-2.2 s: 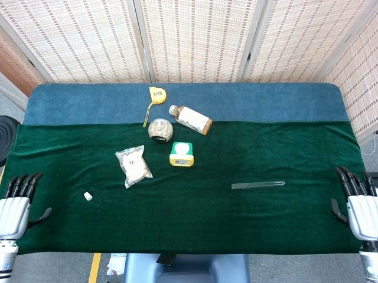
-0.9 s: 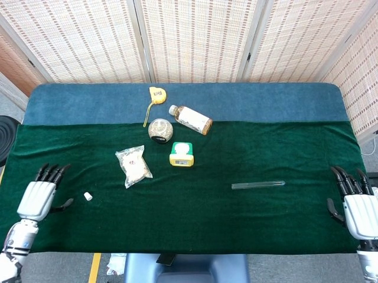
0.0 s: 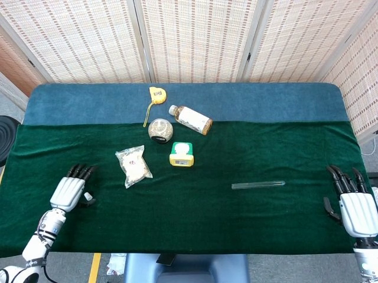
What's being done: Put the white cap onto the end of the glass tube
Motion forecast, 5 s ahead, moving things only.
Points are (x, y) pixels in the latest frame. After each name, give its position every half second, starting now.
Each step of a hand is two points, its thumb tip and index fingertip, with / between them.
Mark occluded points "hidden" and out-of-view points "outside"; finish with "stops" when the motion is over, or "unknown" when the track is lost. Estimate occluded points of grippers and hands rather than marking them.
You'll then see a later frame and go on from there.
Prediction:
small white cap: (88, 196) (88, 196) (87, 195) (83, 191) stops
left robot hand: (94, 200)/(94, 167) (94, 200)/(95, 167) (90, 197)/(92, 164) (85, 191)/(85, 160) (82, 190)/(81, 158) (81, 191)/(80, 164) (81, 192)/(80, 176) (81, 195)/(83, 179) (82, 193)/(83, 182) (80, 193)/(82, 184) (81, 193)/(81, 185)

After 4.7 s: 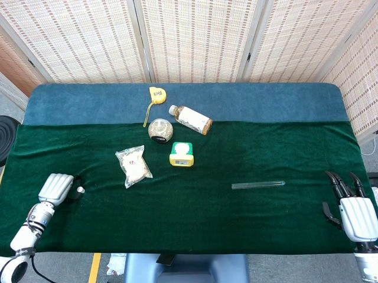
small white cap: (81, 190) (82, 189) (90, 185) (94, 188) (96, 192) (94, 193) (94, 193) (93, 192) (93, 185) (109, 180) (130, 184)
clear glass tube: (258, 185) (258, 185) (258, 185) (258, 185) (258, 185) (258, 185) (258, 185) (256, 185) (248, 185) (220, 191) (191, 196)
left robot hand: (80, 193)/(81, 185) (81, 192)/(81, 185) (89, 188)/(88, 179) (92, 192)/(92, 183) (94, 195)/(93, 187) (93, 197)/(92, 188) (93, 197)/(92, 189) (92, 196)/(91, 187) (92, 189)/(90, 180) (107, 184)/(106, 175) (128, 188)/(127, 179)
right robot hand: (324, 202)/(325, 172) (324, 202)/(326, 172) (299, 195)/(293, 170) (270, 191)/(262, 172) (260, 189)/(254, 173) (259, 190)/(253, 175) (260, 189)/(255, 177) (258, 189)/(253, 177) (249, 188)/(245, 177) (218, 194)/(217, 185) (187, 199)/(186, 189)

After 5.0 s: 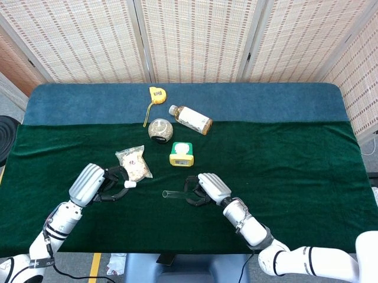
small white cap: (130, 184) (139, 189) (146, 192) (145, 190) (145, 189) (144, 187) (144, 187) (144, 187) (145, 187) (148, 187) (166, 188)
clear glass tube: (191, 196) (180, 192) (175, 190) (175, 190) (175, 189) (174, 188) (174, 188) (173, 188) (172, 188) (175, 184) (192, 184)
left robot hand: (128, 188)/(127, 179) (136, 193)/(136, 183) (144, 196)/(145, 186) (142, 194)/(143, 185) (142, 193)/(142, 183) (141, 192)/(141, 182) (141, 191)/(141, 182) (142, 192)/(142, 182) (140, 191)/(140, 183) (132, 187)/(131, 181) (122, 185)/(120, 180)
right robot hand: (187, 199)/(186, 189) (177, 196)/(175, 187) (169, 193)/(168, 185) (169, 193)/(168, 185) (169, 192)/(168, 184) (168, 192)/(168, 184) (167, 192)/(166, 183) (164, 192)/(163, 183) (163, 192)/(163, 183) (174, 188)/(172, 180) (194, 187)/(192, 178)

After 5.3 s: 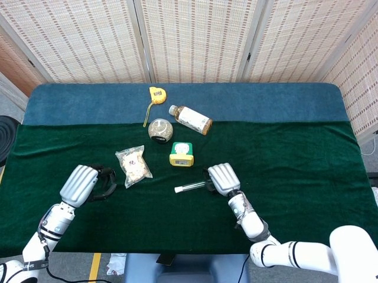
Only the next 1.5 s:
left robot hand: (115, 185)/(113, 179) (113, 187)/(112, 181) (98, 183)/(96, 178) (74, 178)/(71, 174)
right robot hand: (207, 187)/(206, 177) (203, 190)/(202, 182) (222, 184)/(217, 168) (251, 172)/(244, 152)

